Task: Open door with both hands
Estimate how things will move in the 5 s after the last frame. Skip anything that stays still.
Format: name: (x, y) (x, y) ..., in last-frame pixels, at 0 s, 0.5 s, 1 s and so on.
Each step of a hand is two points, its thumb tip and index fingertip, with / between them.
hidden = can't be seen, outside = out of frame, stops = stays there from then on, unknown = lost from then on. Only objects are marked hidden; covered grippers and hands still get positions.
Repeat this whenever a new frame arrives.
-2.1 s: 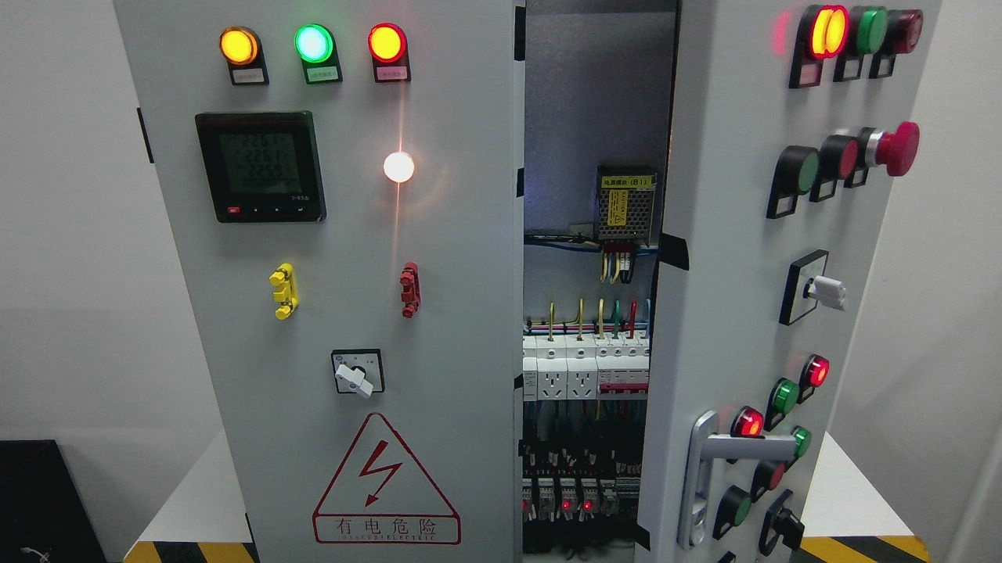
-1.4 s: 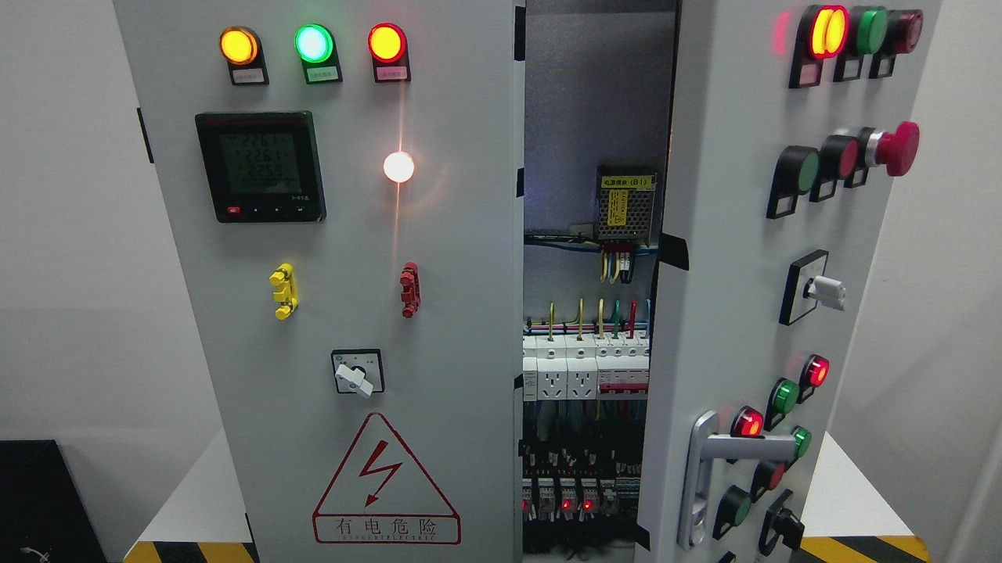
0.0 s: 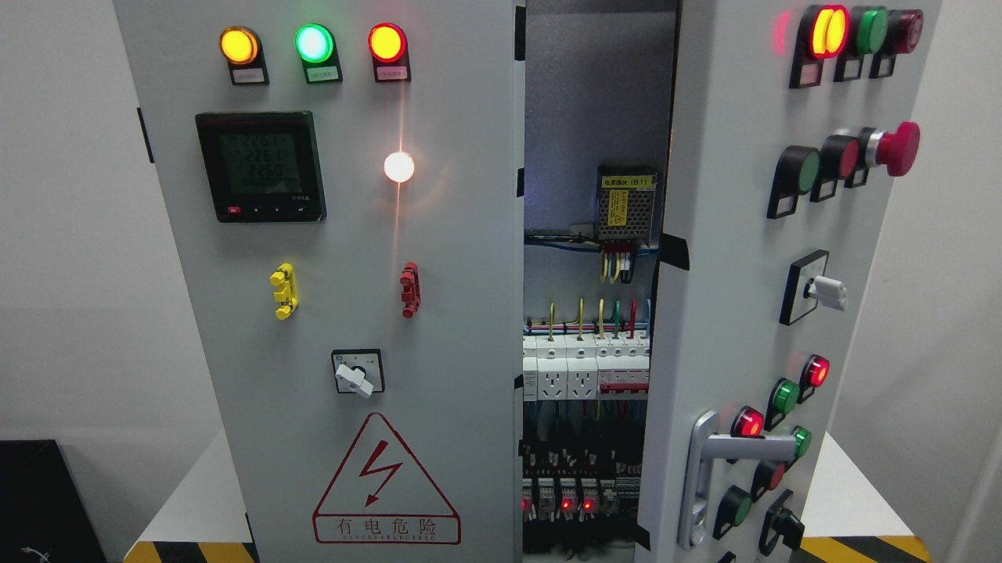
left hand: outside outside outside outside outside (360, 524)/(467, 496) (351, 423)/(463, 386) (346, 306)/(466, 283) (423, 243)/(548, 237) (526, 252)/(642, 253) (592, 256)/(680, 266)

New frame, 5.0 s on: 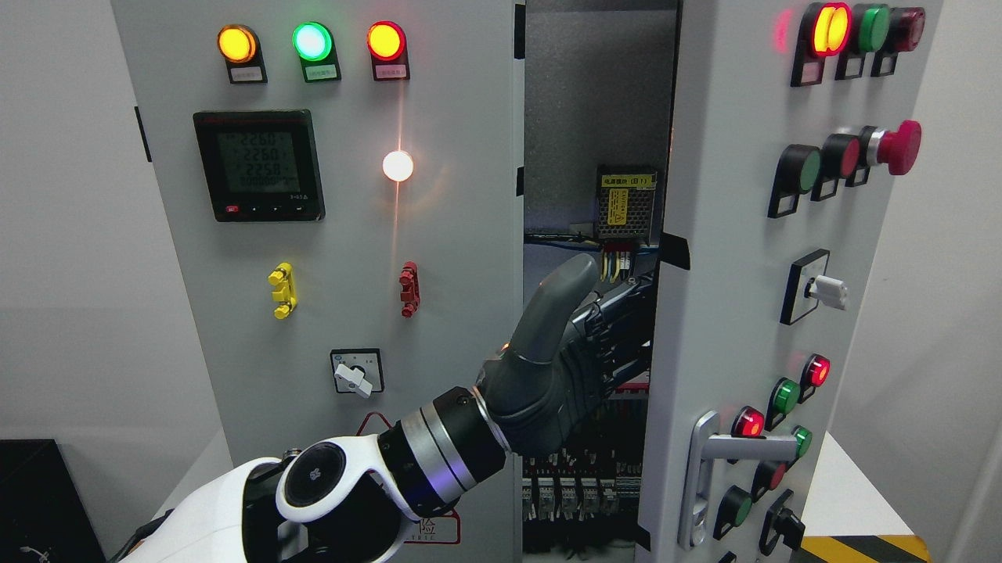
grey cabinet door with handle and push buttons: (778, 274) (791, 274) (816, 274) (857, 276) (895, 281) (918, 291) (924, 298) (923, 301) stops
left hand: (593, 257)/(681, 266) (626, 260)/(704, 275) (668, 275)/(750, 294) (729, 289)/(822, 310) (791, 301)/(897, 323) (863, 312)/(971, 340) (944, 334)/(1000, 369) (998, 355)/(1000, 395) (1000, 376)/(1000, 418) (1000, 386)/(1000, 428) (1000, 392)/(1000, 434)

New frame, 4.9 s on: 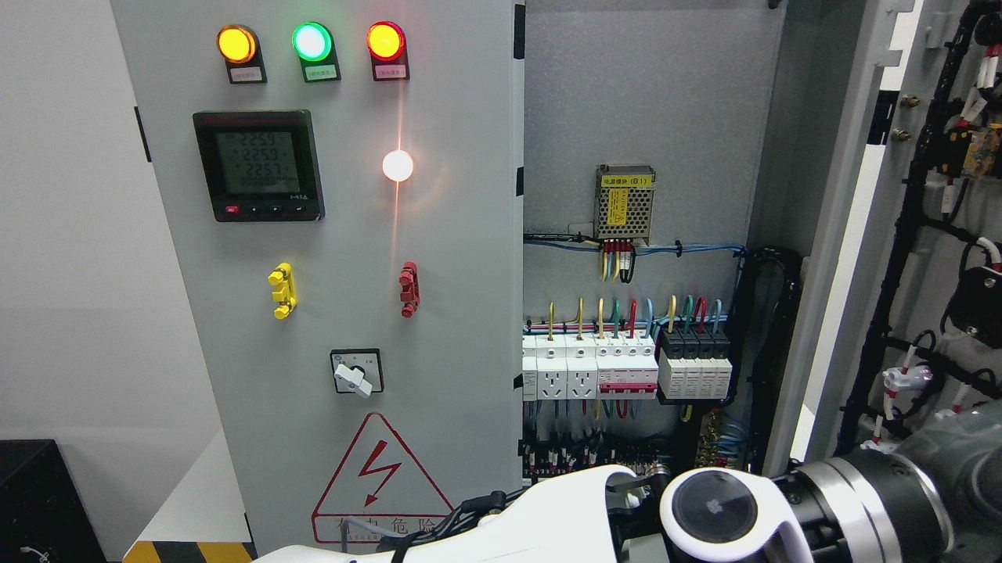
left hand: (1000, 391)/(1000, 433) (1000, 394)/(1000, 436) (1000, 396)/(1000, 438) (889, 398)/(927, 432) (775, 400)/(851, 426) (662, 402)/(776, 421) (541, 500)/(638, 516) outside outside outside outside

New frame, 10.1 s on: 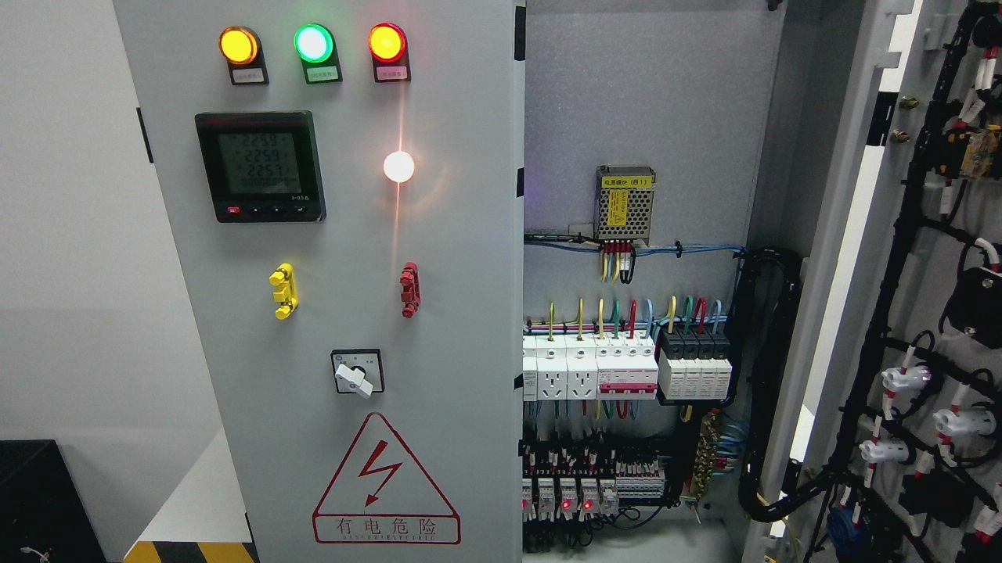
right hand: outside (661, 561)/(625, 507) (649, 524)/(615, 456) (629, 450)/(603, 397) (615, 399)/(595, 355) (608, 372)/(589, 332) (602, 361)/(581, 327) (594, 351)/(572, 321) (581, 344)/(557, 313) (572, 329)/(550, 300) (567, 323)/(543, 299)

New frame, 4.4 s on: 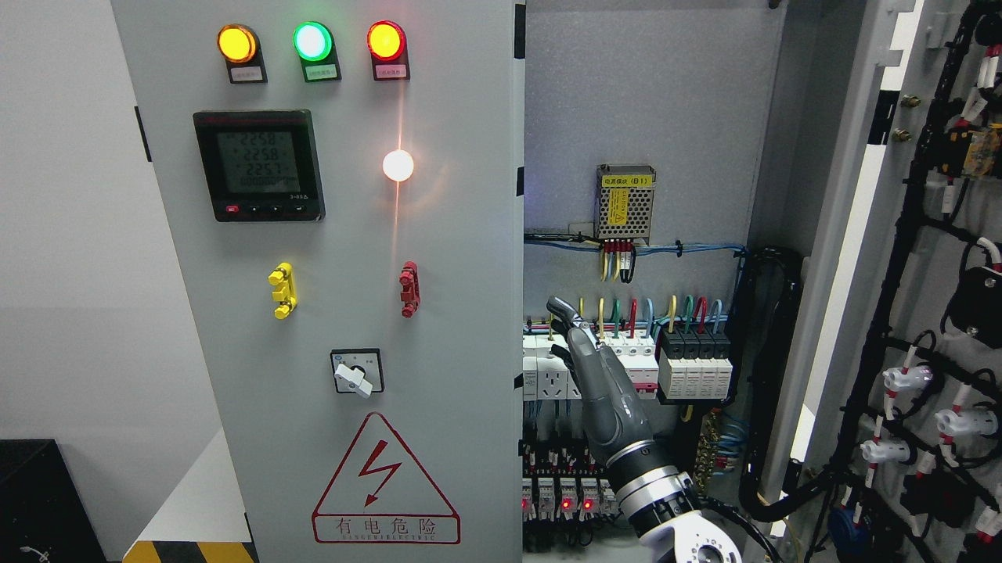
right hand: (573, 330)/(551, 300) (568, 324)/(544, 299) (564, 319)/(538, 298) (559, 313)/(531, 297) (561, 313)/(526, 296) (563, 310)/(521, 294) (567, 304)/(518, 290) (573, 302)/(518, 289) (573, 303)/(515, 291) (576, 299)/(518, 286) (566, 301)/(507, 292)

